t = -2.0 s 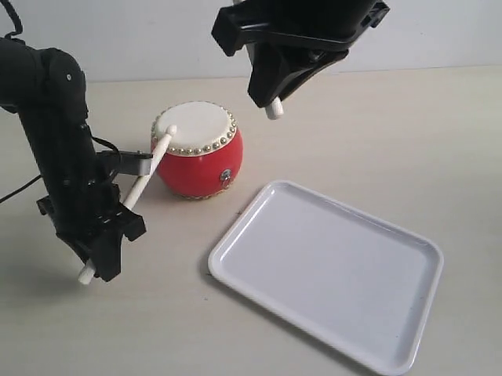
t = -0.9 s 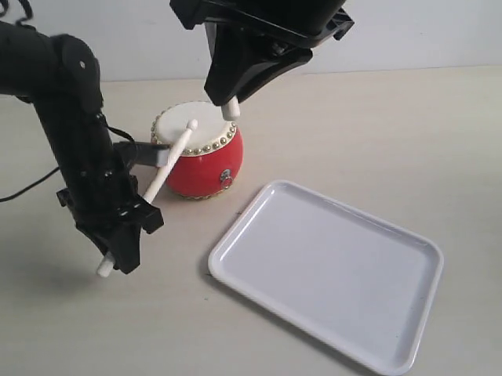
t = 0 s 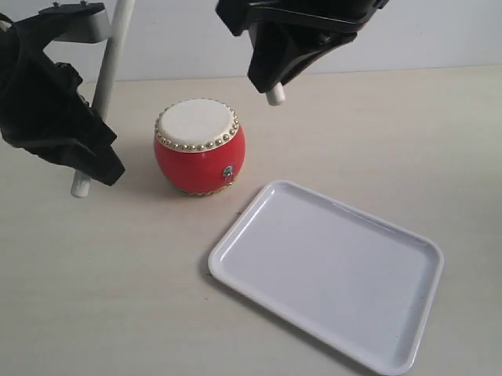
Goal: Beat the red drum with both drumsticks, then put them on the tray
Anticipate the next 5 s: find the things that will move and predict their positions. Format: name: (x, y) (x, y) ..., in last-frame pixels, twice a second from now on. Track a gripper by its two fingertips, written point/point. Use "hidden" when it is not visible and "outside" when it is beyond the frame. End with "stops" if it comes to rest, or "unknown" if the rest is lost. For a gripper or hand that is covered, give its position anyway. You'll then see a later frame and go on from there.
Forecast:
white wooden drumstick: (105, 82) (99, 117) (85, 104) (76, 100) (77, 102) (77, 102) (77, 102) (77, 102) (77, 102) (79, 99) (96, 101)
white wooden drumstick: (247, 2) (322, 130) (347, 199) (362, 242) (367, 237) (362, 246) (355, 233) (346, 219) (347, 225) (346, 233) (345, 237)
robot's left gripper: (108, 172)/(117, 177) (108, 212)/(118, 216) (103, 197)/(113, 202) (98, 197)/(108, 202) (100, 200)/(110, 205) (101, 199)/(111, 204) (101, 199)/(111, 204) (101, 199)/(111, 204) (101, 199)/(111, 204) (101, 199)/(111, 204) (143, 183)/(154, 182)
robot's right gripper: (257, 85)/(272, 81) (369, 225)/(379, 213) (421, 267)/(426, 253) (429, 289)/(434, 276) (433, 282)/(437, 269) (425, 286)/(428, 273) (424, 285)/(429, 273) (400, 261)/(406, 249) (405, 268)/(410, 256) (403, 272)/(412, 254) (384, 237)/(399, 220)

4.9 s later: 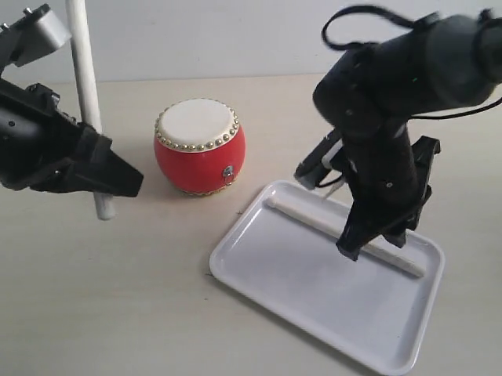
white wooden drumstick: (88, 90) (130, 142) (201, 183) (291, 234) (336, 260) (341, 267) (339, 266) (341, 246) (342, 236) stops
white wooden drumstick: (345, 237) (345, 237) (345, 237) (345, 237) (345, 237) (345, 237) (345, 237) hidden (350, 226) stops
robot's left gripper: (126, 186)/(137, 187) (224, 223)/(235, 216) (281, 249)/(293, 238) (372, 274)/(381, 261) (409, 301)/(417, 289) (409, 306)/(417, 294) (403, 315)/(422, 285) (439, 302)/(442, 298) (453, 162)/(454, 162) (260, 145)/(260, 146) (51, 119)/(52, 119)
robot's right gripper: (398, 250)/(411, 232) (397, 186)/(418, 170) (420, 147)/(444, 131) (419, 153)/(443, 138) (421, 157)/(445, 141) (422, 158)/(446, 142) (422, 158)/(446, 142) (428, 152)/(453, 136) outside outside outside

